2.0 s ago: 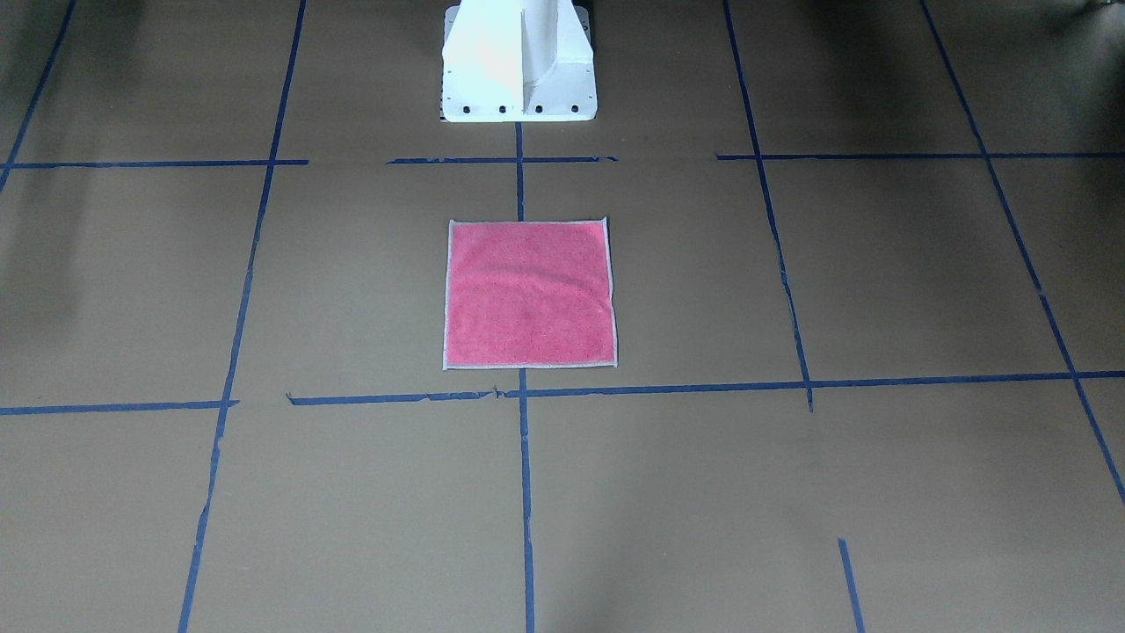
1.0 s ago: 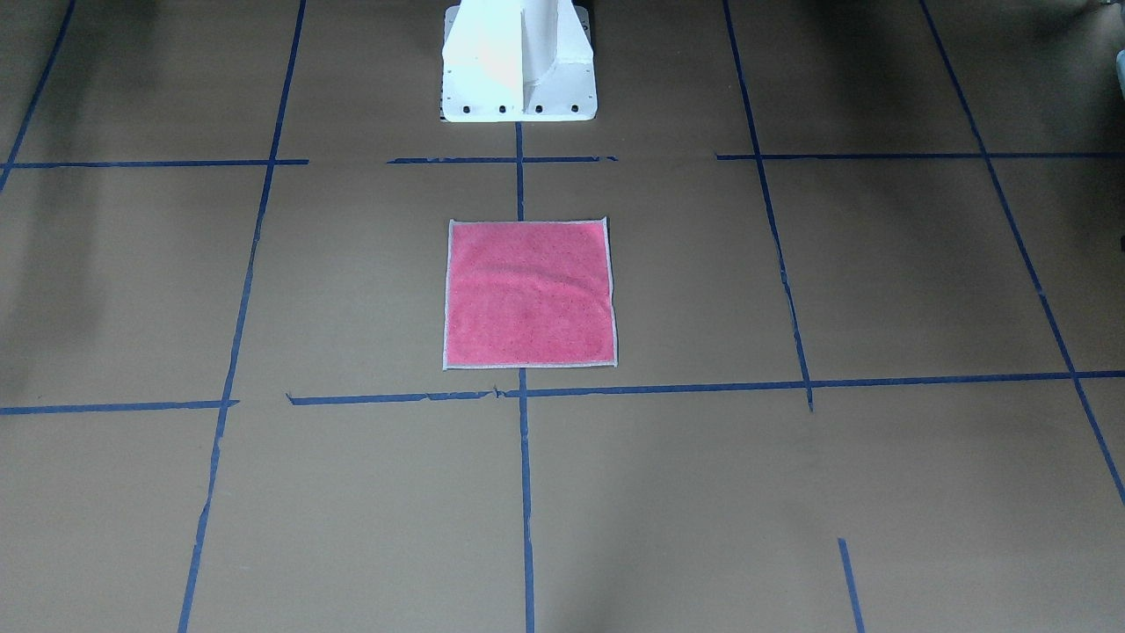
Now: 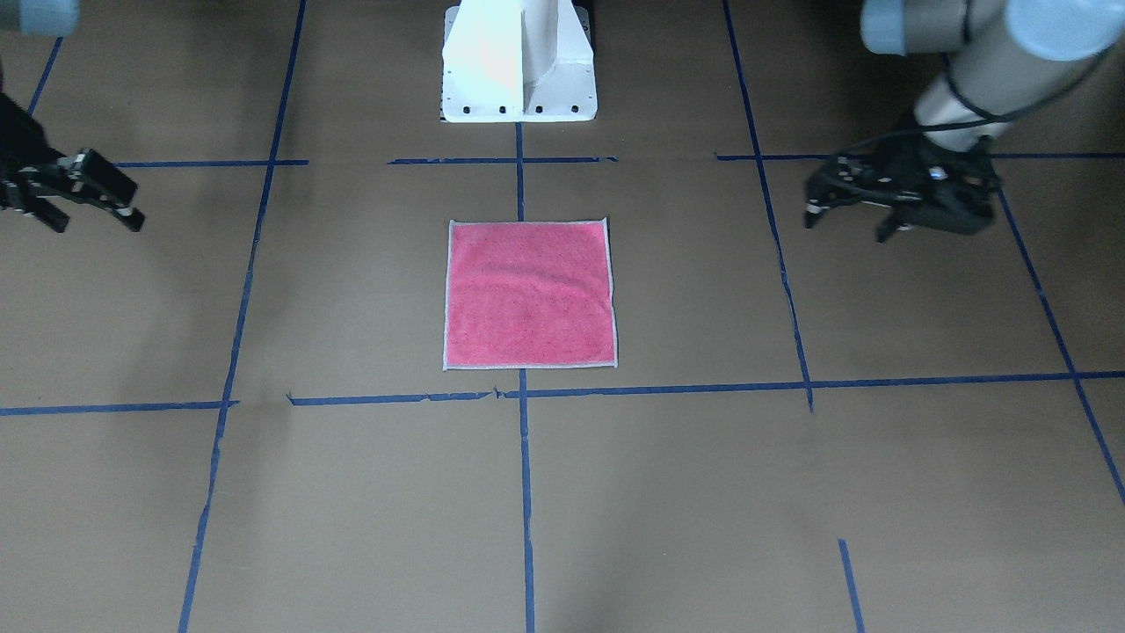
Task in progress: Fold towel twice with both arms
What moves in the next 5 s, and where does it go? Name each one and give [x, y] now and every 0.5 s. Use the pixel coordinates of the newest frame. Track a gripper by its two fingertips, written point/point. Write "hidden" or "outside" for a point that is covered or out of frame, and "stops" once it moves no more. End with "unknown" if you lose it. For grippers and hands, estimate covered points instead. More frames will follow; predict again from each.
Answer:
robot's left gripper: [872, 241]/[804, 227] [706, 206]/[645, 203] [645, 185]/[588, 186] [622, 210]/[570, 215] [607, 225]/[578, 229] [592, 228]/[592, 228] [591, 227]/[590, 227] stops
robot's right gripper: [141, 225]/[71, 226] [295, 210]/[231, 206] [399, 199]/[339, 196] [425, 203]/[365, 201] [427, 202]/[367, 200] [428, 202]/[368, 199] [453, 211]/[402, 197] [467, 229]/[434, 211] [468, 235]/[443, 219] [461, 231]/[456, 227] [461, 217]/[460, 216]

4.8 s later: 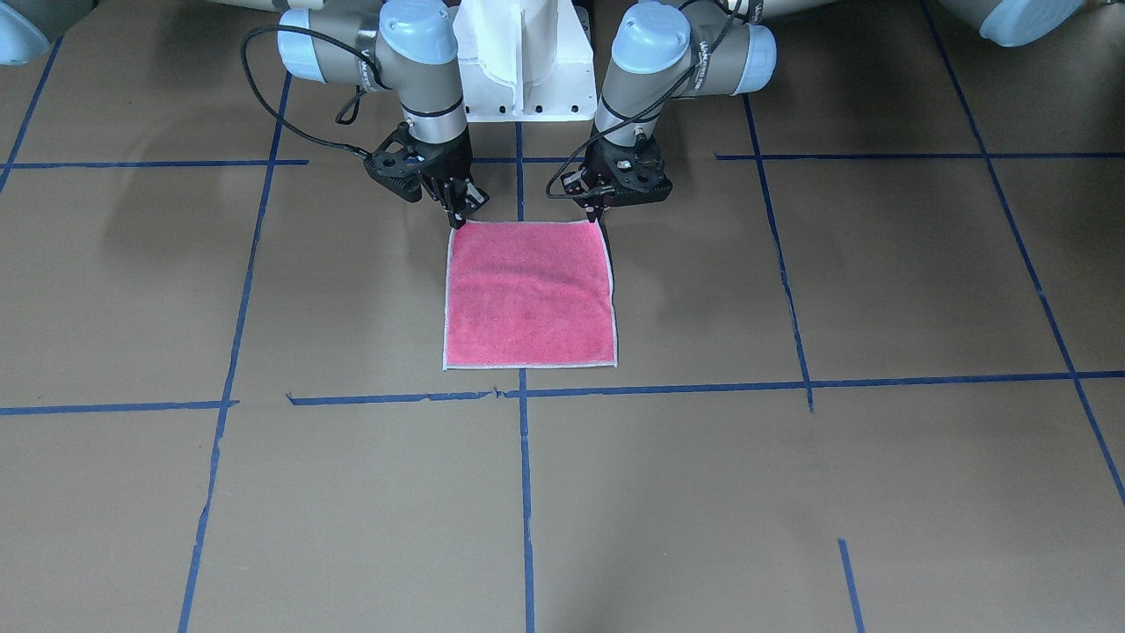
pink and grey towel: [529, 294] [524, 269] [520, 260] [519, 280] [518, 289] stops
robot's left gripper: [589, 223]/[588, 224] [583, 196]/[582, 196] [582, 187]/[581, 187] [583, 238]/[583, 238] [585, 277]/[584, 277] [601, 306]/[582, 311] [639, 326]/[581, 338] [627, 270]/[567, 275] [612, 251]/[556, 253] [599, 256]/[557, 261] [604, 267]/[568, 273]
robot's right gripper: [460, 225]/[460, 225] [455, 189]/[455, 189] [447, 185]/[446, 185] [436, 228]/[436, 227] [440, 272]/[440, 272] [434, 307]/[425, 301] [428, 352]/[381, 326] [355, 352]/[289, 335] [236, 339]/[162, 340] [198, 336]/[121, 342] [196, 337]/[119, 342]

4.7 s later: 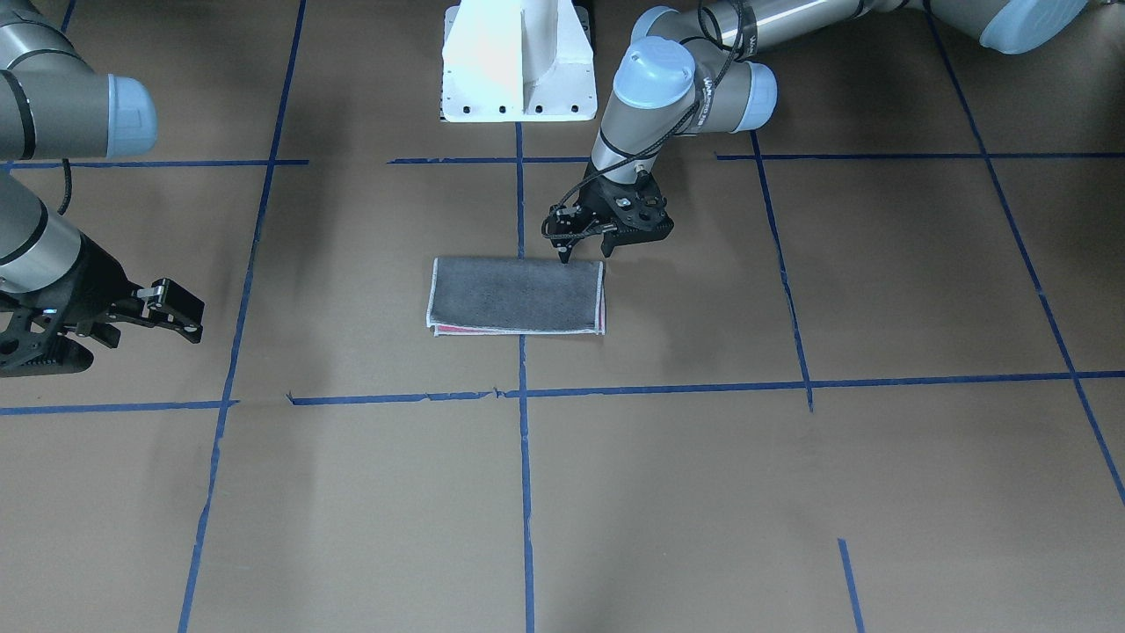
pink and grey towel: [517, 295] [517, 295] [517, 295] [512, 296] [498, 299] [485, 302] [474, 300] [466, 298] [458, 295] stops
robot's left gripper: [601, 260]/[561, 265] [607, 270]/[571, 276] [603, 276]/[579, 281] [585, 280]/[584, 280] [526, 283]/[525, 283] [449, 294]/[448, 294] [419, 276]/[418, 276] [413, 267]/[397, 269] [490, 290]/[428, 293] [702, 343]/[633, 332] [950, 345]/[876, 321]
robot's right gripper: [197, 336]/[120, 342] [196, 336]/[119, 341] [195, 335]/[118, 340] [194, 334]/[117, 339] [188, 331]/[112, 336] [181, 329]/[106, 333] [178, 329]/[103, 332] [178, 329]/[103, 332] [163, 331]/[86, 335] [33, 319]/outside outside

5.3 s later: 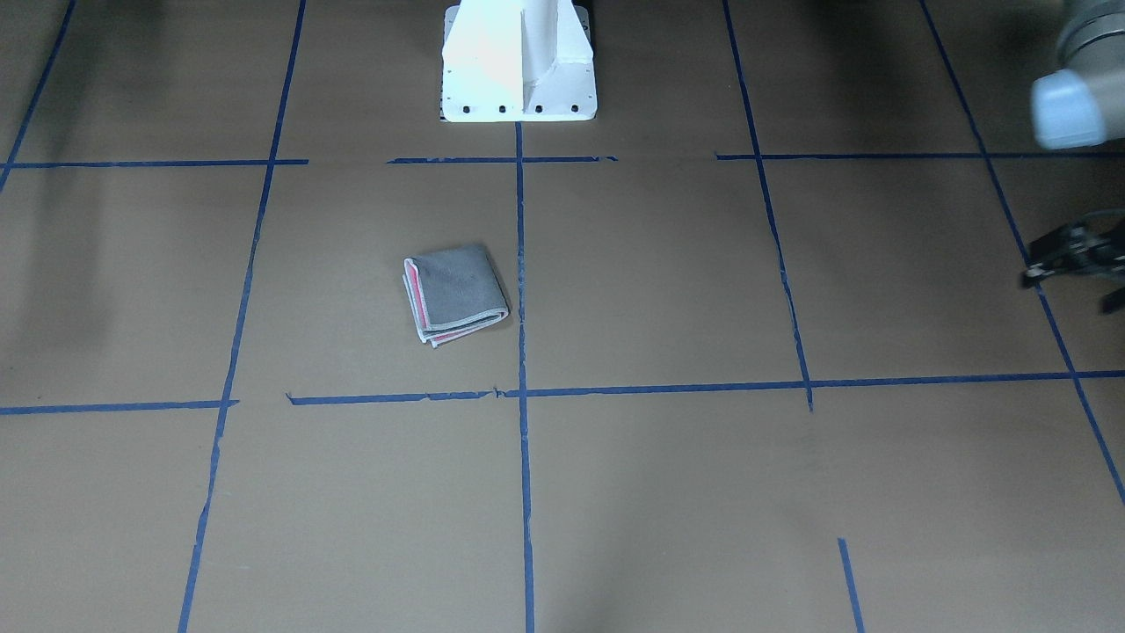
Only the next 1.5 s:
robot's left gripper: [1109, 311]/[1035, 287] outside/[1121, 225] outside/[1122, 210] outside/[1122, 207]

